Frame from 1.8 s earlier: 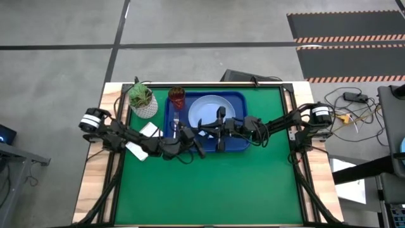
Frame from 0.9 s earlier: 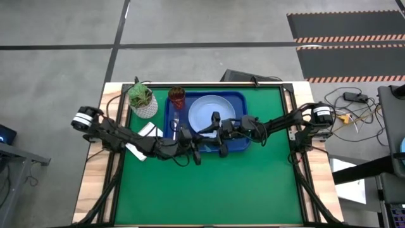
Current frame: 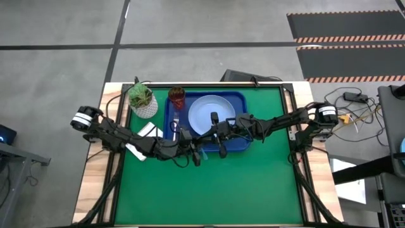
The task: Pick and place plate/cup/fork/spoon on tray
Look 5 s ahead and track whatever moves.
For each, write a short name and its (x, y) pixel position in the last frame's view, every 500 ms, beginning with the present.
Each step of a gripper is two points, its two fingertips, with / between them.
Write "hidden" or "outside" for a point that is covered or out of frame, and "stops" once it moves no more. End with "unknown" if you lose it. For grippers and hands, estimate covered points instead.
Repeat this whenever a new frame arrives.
robot's left gripper: (208, 139)/(208, 139) (206, 137)/(208, 141) (197, 133)/(201, 141) (190, 141)/(195, 148) (198, 138)/(202, 142) (194, 134)/(199, 137) (195, 132)/(200, 135) (200, 132)/(200, 132) (200, 131)/(200, 131) (191, 125)/(191, 125) (188, 127)/(188, 127)
robot's right gripper: (199, 139)/(199, 139) (200, 136)/(200, 136) (204, 126)/(204, 126) (199, 131)/(199, 131) (200, 129)/(200, 129) (200, 128)/(200, 128) (200, 128)/(200, 128) (200, 128)/(200, 128) (199, 129)/(201, 125) (203, 124)/(206, 116) (221, 109)/(225, 102)

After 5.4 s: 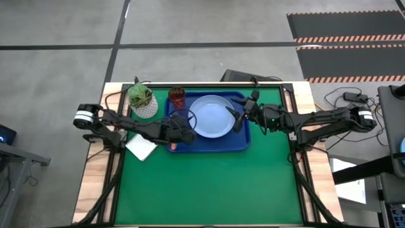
spoon with light blue handle: (179, 129) (178, 127) (178, 129) (178, 131) (178, 132) (178, 132) (180, 132) (193, 141) (213, 155) (217, 154) (218, 154)
robot's left gripper: (187, 126)/(187, 126) (184, 123)/(184, 123) (182, 124)/(182, 124) (181, 125)/(185, 126) (177, 130)/(181, 131) (178, 130)/(181, 131) (180, 131)/(181, 131) (187, 129)/(187, 129) (210, 162)/(210, 163) (216, 154)/(216, 155) (217, 152)/(217, 153)
robot's right gripper: (226, 106)/(230, 99) (226, 106)/(230, 99) (226, 106)/(230, 99) (226, 106)/(230, 99) (226, 106)/(230, 99) (226, 106)/(230, 99) (226, 106)/(230, 99) (227, 108)/(230, 101) (230, 151)/(225, 143) (224, 157)/(219, 149) (223, 158)/(221, 155)

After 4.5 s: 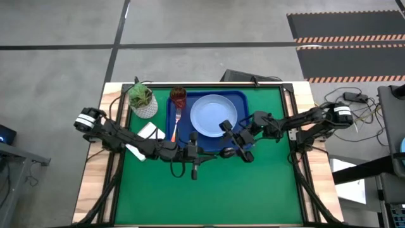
spoon with light blue handle: (217, 154) (218, 154) (218, 153) (216, 151) (215, 137) (213, 124) (212, 121) stops
robot's left gripper: (216, 154)/(216, 155) (217, 152)/(217, 153) (217, 150)/(217, 151) (216, 145)/(216, 147) (214, 141)/(216, 148) (204, 127)/(208, 135) (202, 124)/(207, 131) (202, 124)/(207, 131) (202, 124)/(207, 131) (205, 122)/(211, 127) (211, 117)/(217, 120)
robot's right gripper: (224, 157)/(219, 149) (223, 158)/(221, 155) (222, 156)/(222, 156) (221, 152)/(221, 152) (220, 151)/(220, 151) (212, 118)/(212, 118) (209, 117)/(209, 117) stops

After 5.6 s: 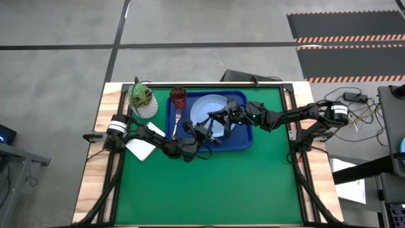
spoon with light blue handle: (211, 119) (211, 121) (211, 120) (205, 121) (189, 122) (181, 125) (181, 127) (182, 128) stops
robot's left gripper: (210, 117)/(211, 118) (210, 117)/(210, 117) (209, 120)/(209, 120) (205, 124)/(205, 124) (186, 127)/(186, 127) (185, 123)/(185, 123) (185, 122)/(185, 122) (185, 123)/(185, 123) (185, 124)/(188, 124) (180, 127)/(181, 127) (179, 128)/(179, 128)
robot's right gripper: (209, 115)/(209, 115) (208, 116)/(208, 116) (208, 118)/(209, 115) (212, 117)/(213, 111) (225, 112)/(226, 106) stops

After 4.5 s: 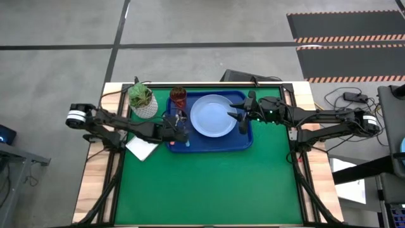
robot's left gripper: (181, 127)/(182, 128) (179, 128)/(179, 128) (176, 123)/(176, 123) (176, 127)/(176, 127) (175, 137)/(175, 137) (173, 139)/(173, 139) (174, 142)/(174, 142) (178, 137)/(178, 137) (179, 127)/(179, 127) (178, 125)/(178, 125) (183, 126)/(183, 126)

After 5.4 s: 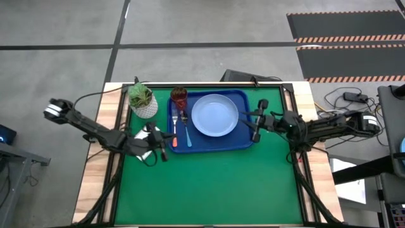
robot's left gripper: (178, 135)/(178, 135) (171, 126)/(171, 126) (184, 121)/(184, 121) (182, 118)/(182, 118) (180, 117)/(180, 117) (181, 118)/(181, 118) (184, 119)/(184, 119) (186, 132)/(186, 132) (184, 137)/(184, 137) (186, 140)/(186, 140) (191, 139)/(191, 139)

